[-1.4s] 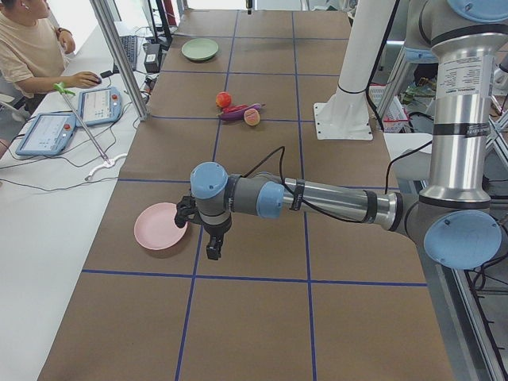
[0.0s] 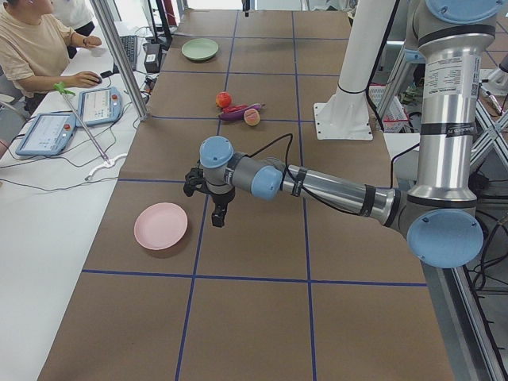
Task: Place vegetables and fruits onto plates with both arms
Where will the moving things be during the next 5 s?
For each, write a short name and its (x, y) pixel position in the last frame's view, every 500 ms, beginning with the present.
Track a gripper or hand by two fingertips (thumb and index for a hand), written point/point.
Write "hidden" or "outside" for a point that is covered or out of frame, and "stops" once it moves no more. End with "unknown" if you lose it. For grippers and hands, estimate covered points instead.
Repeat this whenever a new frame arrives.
red pomegranate: (224, 100) hidden hidden hidden (224, 100) (224, 100) (224, 100) (223, 100) (222, 99) (218, 95) (215, 90)
robot's left gripper: (221, 224)/(228, 201) (223, 185)/(225, 165) (228, 143)/(227, 126) (228, 123)/(228, 108) (228, 115)/(231, 102) (228, 117)/(231, 104) (228, 119)/(228, 105) (231, 122)/(229, 109) (232, 121)/(230, 110) (232, 122)/(230, 111) (232, 118)/(230, 111)

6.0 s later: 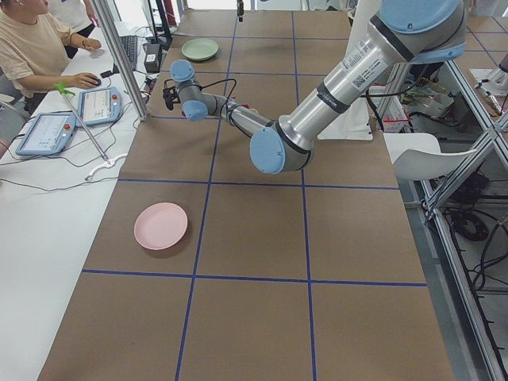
human hand on the left: (93, 77)/(101, 81) (93, 77)/(101, 81) (93, 77)/(101, 81) (91, 76)/(98, 79) (87, 75)/(93, 75) (75, 79)/(81, 78) (54, 89)/(59, 91) (36, 87)/(41, 91) (35, 64)/(42, 67) (59, 63)/(65, 67) (44, 61)/(50, 67)
human hand on the right: (94, 47)/(102, 45) (93, 47)/(101, 46) (93, 47)/(101, 46) (93, 48)/(101, 46) (92, 48)/(100, 46) (90, 47)/(98, 46) (85, 44)/(93, 44) (75, 45)/(82, 49) (62, 54)/(64, 63) (66, 53)/(73, 57) (55, 50)/(62, 54)
robot's left gripper: (198, 117)/(197, 109) (161, 175)/(161, 168) (151, 223)/(151, 215) (147, 227)/(148, 218) (152, 201)/(151, 181) (193, 172)/(189, 152) (211, 161)/(207, 142) (214, 159)/(210, 139) (220, 154)/(215, 136) stops
robot's right gripper: (241, 22)/(239, 17) (235, 28)/(235, 23) (235, 32)/(235, 27) (232, 37)/(233, 32) (226, 48)/(228, 42) (207, 66)/(211, 59) (191, 78)/(197, 71) (179, 88)/(186, 81) (178, 94)/(184, 86) (179, 97)/(185, 89) (181, 101)/(186, 93)

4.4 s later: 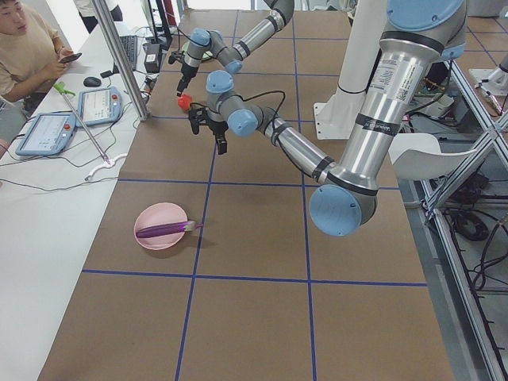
red pomegranate: (185, 102) (185, 102) (185, 101) (184, 101) (185, 82) (186, 59) (188, 44) (194, 45) (200, 46) (204, 46) (207, 45)
human hand on the left: (61, 64)/(67, 67) (47, 62)/(53, 67) (36, 60)/(41, 67) outside outside outside (40, 56)/(45, 61) outside outside outside outside
human hand on the right: (67, 54)/(75, 58) (57, 51)/(64, 54) (43, 46)/(49, 49) (15, 33)/(21, 38) (24, 28)/(31, 32) (43, 25)/(49, 28) (52, 24)/(59, 25) (45, 28)/(52, 28) (38, 31)/(46, 30) (37, 43)/(46, 42) (43, 63)/(51, 63)
robot's right gripper: (179, 96)/(185, 88) (181, 100)/(186, 92) (182, 102)/(187, 94) (182, 102)/(185, 95) (178, 89)/(181, 83) (181, 59)/(184, 53) (187, 42)/(190, 36) (194, 44)/(198, 38) (196, 45)/(200, 39) (200, 41)/(204, 34) (208, 40)/(212, 34)

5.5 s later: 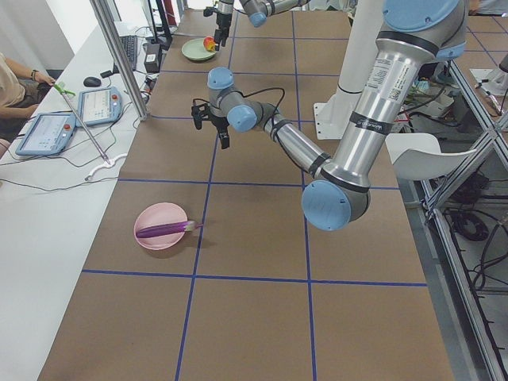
red chili pepper: hidden hidden (234, 109) (234, 109) (234, 109) (232, 107) (225, 101) (208, 110) (191, 136) (180, 169) (168, 203)
robot's left gripper: (224, 147)/(219, 130) (231, 126)/(225, 110) (231, 113)/(227, 99) (233, 112)/(230, 100) (234, 113)/(231, 101) (235, 114)/(233, 105) (231, 108)/(230, 104) (210, 107)/(209, 103) (182, 146)/(182, 141) (168, 189)/(168, 183) (166, 214)/(167, 208)
robot's right gripper: (217, 50)/(222, 46) (224, 50)/(230, 46) (229, 47)/(234, 44) (229, 46)/(235, 43) (229, 46)/(234, 42) (228, 46)/(234, 42) (228, 46)/(234, 43) (228, 48)/(233, 45) (229, 53)/(235, 49) (231, 55)/(236, 51) (232, 58)/(237, 53)

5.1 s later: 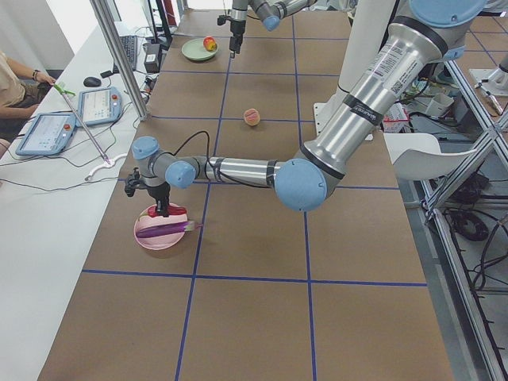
human hand on the left: (38, 106)/(40, 110) (39, 103)/(42, 108) (33, 89)/(35, 92) (21, 69)/(21, 69) (8, 48)/(7, 45) outside outside outside outside outside outside
human hand on the right: (49, 82)/(56, 83) (49, 82)/(56, 83) (46, 83)/(54, 84) (41, 84)/(51, 86) (36, 86)/(48, 87) stops
robot's left gripper: (166, 216)/(168, 208) (164, 215)/(167, 197) (163, 202)/(166, 184) (166, 193)/(167, 175) (168, 188)/(169, 170) (170, 186)/(170, 168) (171, 183)/(171, 165) (173, 182)/(173, 164) (174, 180)/(174, 163) (177, 180)/(177, 162) (180, 177)/(179, 160)
robot's right gripper: (233, 58)/(237, 54) (237, 68)/(243, 64) (246, 85)/(255, 80) (248, 99)/(259, 93) (242, 111)/(256, 105) (242, 113)/(256, 107) (244, 115)/(258, 109) (245, 117)/(258, 111) stops

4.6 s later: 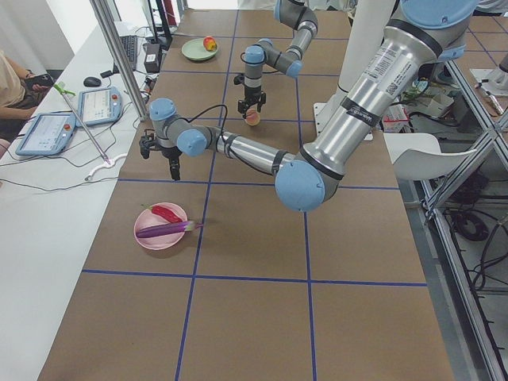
peach: (252, 117) (247, 112) (242, 107) (224, 82) (205, 58) (203, 54) (201, 50) stops
human hand on the left: outside outside outside outside outside outside outside (36, 64)/(43, 67) (19, 64)/(25, 67) outside outside
human hand on the right: (35, 87)/(47, 87) (35, 87)/(47, 87) (35, 87)/(47, 87) (35, 87)/(47, 87) (36, 85)/(48, 85) (41, 67)/(54, 68) (46, 49)/(61, 51) (46, 36)/(63, 38) (37, 34)/(51, 34) (34, 44)/(47, 43) (37, 65)/(50, 63)
robot's left gripper: (178, 179)/(177, 161) (180, 177)/(179, 159) (181, 176)/(180, 158) (183, 172)/(181, 154) (189, 166)/(187, 149) (191, 164)/(189, 146) (192, 162)/(190, 145) (193, 161)/(191, 143) (204, 176)/(207, 157) (223, 205)/(230, 184) (235, 230)/(242, 207)
robot's right gripper: (245, 118)/(258, 112) (245, 118)/(256, 113) (236, 109)/(247, 105) (215, 83)/(226, 79) (200, 57)/(209, 52) (193, 48)/(202, 43) (197, 47)/(205, 42) (197, 46)/(207, 39) (213, 37)/(219, 31) (240, 29)/(243, 23) (254, 25)/(253, 19)

